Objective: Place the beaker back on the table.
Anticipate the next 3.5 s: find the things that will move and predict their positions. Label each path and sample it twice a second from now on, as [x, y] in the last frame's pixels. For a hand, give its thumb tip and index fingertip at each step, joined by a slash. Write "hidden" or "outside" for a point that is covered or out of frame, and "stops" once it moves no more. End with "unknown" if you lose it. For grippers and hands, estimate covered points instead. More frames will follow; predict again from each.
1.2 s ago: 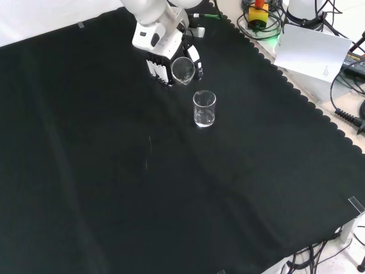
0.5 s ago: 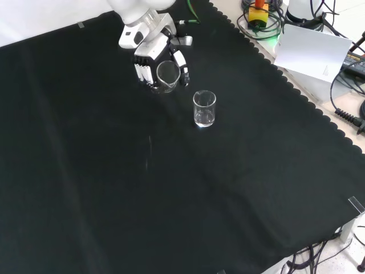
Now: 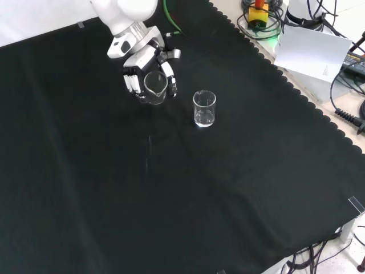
clear glass beaker: [155, 88] [149, 100] [147, 106] [145, 107] [145, 106] [144, 107] [143, 107] [141, 108]
white five-fingered robot hand: [173, 96]/[143, 98] [167, 107]/[137, 109] [164, 113]/[135, 115] [163, 113]/[134, 115] [164, 112]/[133, 115] [164, 109]/[129, 112] [163, 105]/[121, 107] [163, 102]/[116, 103]

